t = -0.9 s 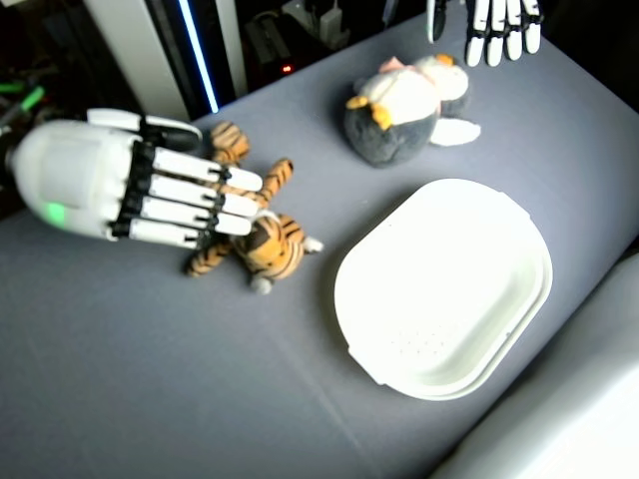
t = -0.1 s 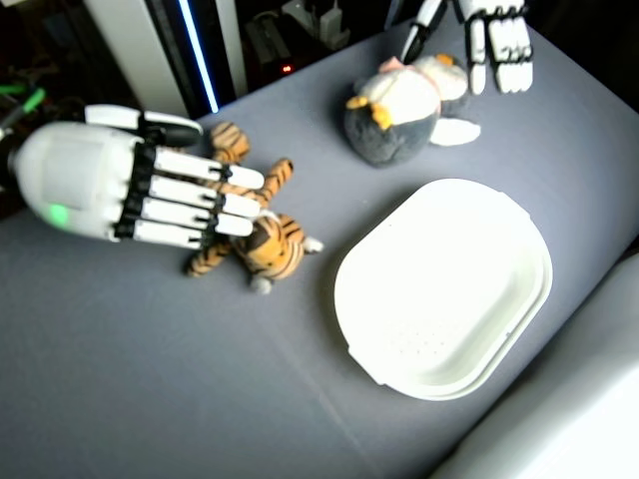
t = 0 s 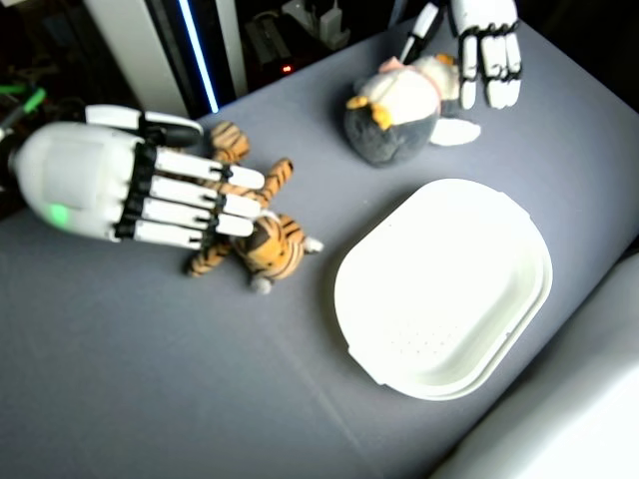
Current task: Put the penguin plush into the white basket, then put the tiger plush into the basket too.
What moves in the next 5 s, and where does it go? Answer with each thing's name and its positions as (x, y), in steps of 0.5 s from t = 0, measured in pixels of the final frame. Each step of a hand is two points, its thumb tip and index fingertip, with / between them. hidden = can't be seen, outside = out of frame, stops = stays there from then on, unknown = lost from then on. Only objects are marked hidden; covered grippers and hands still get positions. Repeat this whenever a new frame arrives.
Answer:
penguin plush: (408, 108) (418, 98) (446, 79) (475, 139) (490, 190) (486, 211) stops
tiger plush: (246, 211) (246, 211) (246, 211) (246, 211) (246, 211) (246, 211) (246, 211) (249, 218) (285, 239) (341, 268) (398, 298)
left robot hand: (200, 133)/(263, 181) (201, 136)/(261, 183) (201, 141)/(261, 188) (201, 146)/(261, 193) (199, 144)/(260, 187) (199, 131)/(259, 143) (200, 144)/(258, 150) (212, 174)/(264, 193) (253, 197)/(305, 216) (311, 217)/(369, 231) (370, 237)/(433, 246)
right robot hand: (403, 65)/(467, 107) (420, 59)/(460, 98) (442, 36)/(495, 71) (468, 89)/(529, 131) (474, 120)/(545, 160) (444, 92)/(519, 107) (420, 56)/(496, 59) (418, 56)/(486, 59) (417, 59)/(481, 62) (414, 60)/(478, 66) (412, 61)/(476, 70)

